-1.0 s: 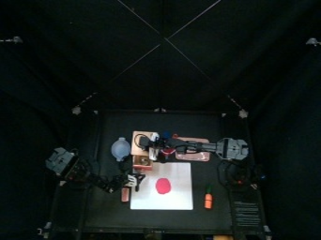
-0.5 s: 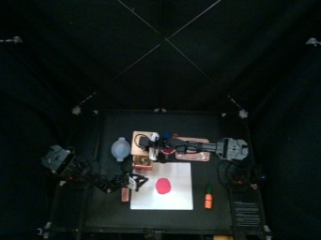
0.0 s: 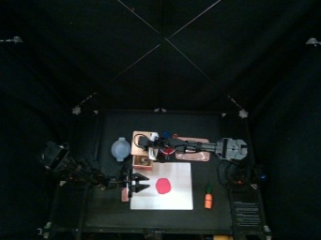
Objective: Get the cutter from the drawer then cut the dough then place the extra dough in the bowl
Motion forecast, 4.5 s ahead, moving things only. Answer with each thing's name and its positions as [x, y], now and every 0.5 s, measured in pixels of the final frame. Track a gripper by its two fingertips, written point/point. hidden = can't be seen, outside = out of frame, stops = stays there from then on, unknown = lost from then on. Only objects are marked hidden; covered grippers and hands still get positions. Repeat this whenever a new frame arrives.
round metal dough cutter: [145, 161] [145, 161] hidden [145, 161] hidden hidden hidden [145, 161] [144, 163] [152, 172]
left gripper: [149, 179]/[150, 186] [138, 166]/[139, 174] [130, 161]/[130, 169] stops
right gripper: [153, 158]/[153, 160] [151, 157]/[152, 163] [147, 160]/[147, 168] [144, 160]/[144, 167] [144, 159]/[144, 166] [144, 159]/[145, 165] [144, 159]/[145, 165] [144, 161]/[144, 163] [143, 163]/[143, 165] [151, 171]/[151, 173]

